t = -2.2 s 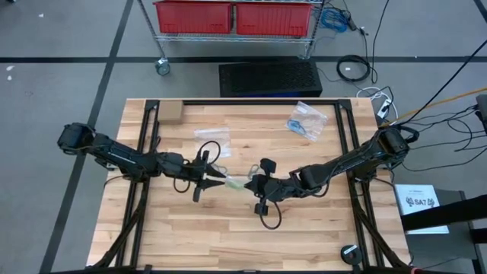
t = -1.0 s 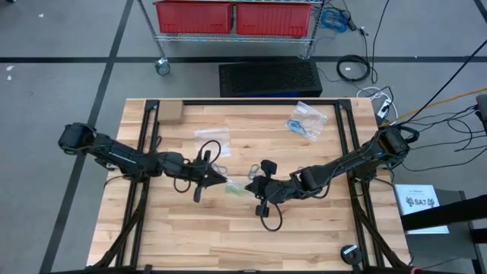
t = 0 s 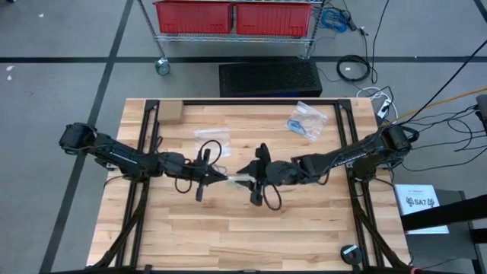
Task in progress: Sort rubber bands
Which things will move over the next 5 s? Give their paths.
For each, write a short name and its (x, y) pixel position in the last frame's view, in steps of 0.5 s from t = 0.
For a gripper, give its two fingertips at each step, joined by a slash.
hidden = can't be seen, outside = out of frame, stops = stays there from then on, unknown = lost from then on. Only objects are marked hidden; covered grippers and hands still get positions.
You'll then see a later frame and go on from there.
robot's left gripper: (228, 179)/(228, 179) (228, 178)/(228, 178) (228, 178)/(228, 178) (228, 176)/(228, 176) (230, 181)/(229, 185) (233, 180)/(233, 185) (235, 184)/(235, 184) (233, 180)/(233, 180) (236, 181)/(236, 184) stops
robot's right gripper: (236, 181)/(237, 173) (234, 180)/(235, 173) (229, 180)/(229, 178) (235, 182)/(235, 181) (233, 183)/(233, 183) (233, 183)/(233, 183) (235, 184)/(235, 183) (244, 181)/(244, 180) (242, 181)/(242, 181) stops

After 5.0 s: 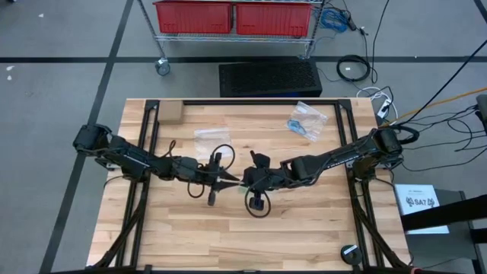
clear zip bag with green rubber bands: (246, 184) (246, 185) (246, 185) (246, 184) (247, 184) (247, 183) (247, 183) (247, 184) (249, 184) (250, 185) (257, 182)
robot's left gripper: (239, 181)/(239, 185) (240, 183)/(239, 188) (240, 185)/(240, 185) (241, 183)/(241, 183) (240, 182)/(240, 182) (240, 182)/(240, 182) (240, 181)/(240, 181) (238, 179)/(238, 179) (238, 179)/(238, 179) (238, 173)/(238, 173) (239, 154)/(239, 154)
robot's right gripper: (241, 183)/(241, 183) (241, 184)/(241, 184) (241, 185)/(241, 184) (243, 184)/(243, 184) (250, 185)/(250, 182) (248, 184)/(249, 179) (247, 181)/(247, 181) (255, 185)/(255, 184) (270, 187)/(270, 187) (277, 186)/(278, 184) (286, 174)/(287, 172)

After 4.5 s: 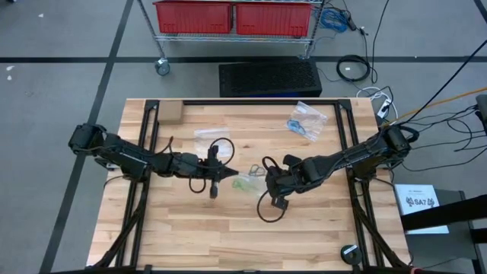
clear zip bag with green rubber bands: (250, 185) (257, 182) (262, 180) (263, 181) (266, 179) (266, 177) (266, 176) (266, 172) (266, 154) (265, 136) (265, 129)
robot's left gripper: (238, 173)/(238, 173) (239, 154)/(239, 154) (231, 142)/(231, 142) (221, 137)/(221, 137) (219, 126)/(219, 126) (218, 124)/(218, 124) (218, 126)/(218, 126) (218, 126)/(218, 126) (218, 126)/(218, 126) (218, 126)/(218, 126) (212, 122)/(212, 123)
robot's right gripper: (277, 186)/(278, 184) (286, 174)/(287, 172) (279, 148)/(279, 148) (271, 164)/(274, 158) (272, 161)/(273, 159) (272, 160)/(273, 159) (272, 166)/(277, 159) (276, 160)/(276, 160) (271, 131)/(271, 131) (269, 116)/(269, 116) (250, 128)/(251, 120)

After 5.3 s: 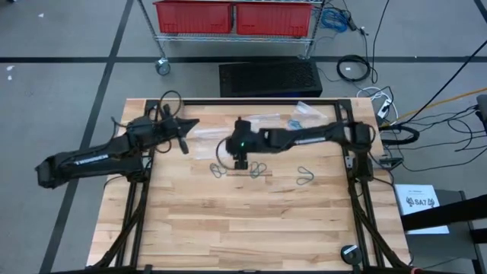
empty clear zip bag: (213, 143) (213, 143) (214, 143) (215, 144) (226, 141) (235, 141) (231, 145) stops
robot's left gripper: (200, 120)/(200, 121) (195, 122)/(195, 123) (195, 123)/(195, 123) (195, 122)/(195, 122) (196, 122)/(196, 122) (199, 133)/(199, 135) (212, 142)/(211, 151) (215, 143)/(215, 146) (215, 143)/(215, 148) (215, 144)/(215, 144) (215, 143)/(215, 143)
robot's right gripper: (229, 149)/(230, 139) (223, 155)/(223, 147) (220, 159)/(221, 152) (220, 155)/(220, 154) (231, 150)/(231, 150) (242, 139)/(242, 139) (242, 142)/(242, 142) (242, 142)/(242, 142) (243, 139)/(243, 139) (243, 139)/(243, 139) (229, 150)/(230, 145)

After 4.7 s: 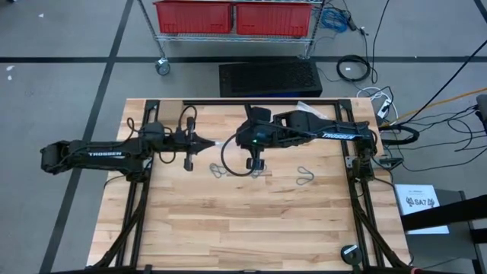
empty clear zip bag: (231, 144) (230, 144) (230, 144) (230, 144) (231, 146) (231, 147) (231, 151) (232, 155) (235, 162) stops
robot's left gripper: (215, 144)/(215, 144) (215, 144)/(215, 144) (215, 143)/(215, 143) (216, 143)/(216, 143) (215, 143)/(215, 143) (214, 143)/(214, 143) (214, 147)/(214, 147) (214, 151)/(214, 151) (222, 163)/(222, 163) stops
robot's right gripper: (243, 140)/(243, 140) (219, 153)/(219, 144) (218, 143)/(218, 141) (229, 144)/(229, 143) (248, 144)/(248, 144) (258, 146)/(258, 146) (261, 157)/(262, 150) (267, 177)/(267, 176) (247, 165)/(247, 165) (244, 166)/(244, 166) (240, 167)/(240, 167)

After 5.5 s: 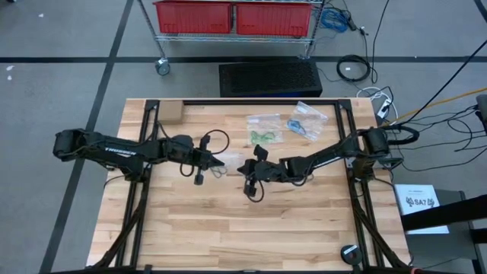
robot's left gripper: (224, 164)/(223, 165) (226, 164)/(226, 164) (228, 161)/(228, 161) (229, 161)/(229, 162) (229, 161)/(229, 161) (228, 162)/(228, 162) (225, 160)/(225, 160) (214, 160)/(214, 160) stops
robot's right gripper: (238, 169)/(238, 169) (227, 169)/(229, 162) (228, 167)/(228, 166) (227, 162)/(227, 162) (225, 171)/(228, 161) (234, 173)/(237, 161) (250, 169)/(252, 156) (259, 177)/(256, 165) (257, 173)/(254, 162) (257, 172)/(255, 166) (256, 176)/(256, 176)

